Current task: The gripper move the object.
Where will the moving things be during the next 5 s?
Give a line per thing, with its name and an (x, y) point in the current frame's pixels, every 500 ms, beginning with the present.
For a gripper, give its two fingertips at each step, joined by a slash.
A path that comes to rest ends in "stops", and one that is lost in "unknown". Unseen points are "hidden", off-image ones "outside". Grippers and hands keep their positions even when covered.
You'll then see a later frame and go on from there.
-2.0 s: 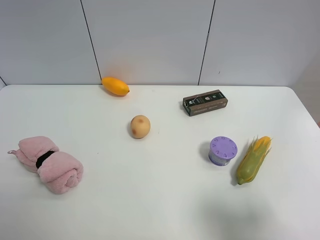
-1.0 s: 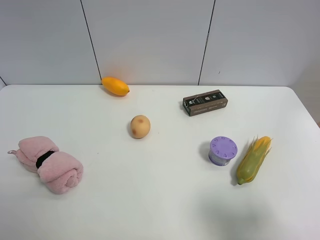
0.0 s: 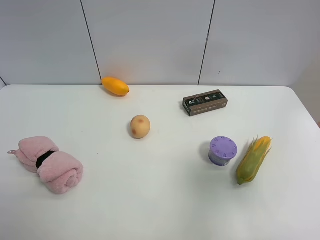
black robot gripper: outside (303, 126)/(319, 158) (286, 131)/(319, 158) (276, 128)/(317, 154) (256, 134)/(297, 158) (247, 140)/(283, 163) (241, 145)/(275, 167) (240, 142)/(273, 164) (241, 145)/(273, 166) (238, 148)/(269, 168) (244, 149)/(259, 160)

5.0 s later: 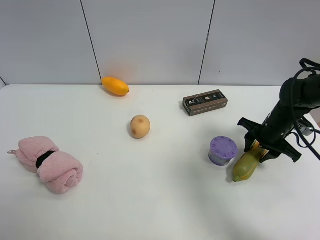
corn cob with green husk: (250, 160) (237, 135) (224, 110) (210, 86) (188, 109) (165, 134) (150, 150) (146, 155) (144, 158) stops
black robot gripper: (246, 151)/(261, 162) (231, 131)/(245, 135) (216, 111)/(229, 109) (202, 91)/(213, 82) (184, 118)/(191, 106) (167, 146)/(169, 131) (154, 166)/(154, 148) (150, 173)/(150, 152) (142, 173)/(147, 154) (135, 154)/(146, 148) (151, 114)/(167, 118)

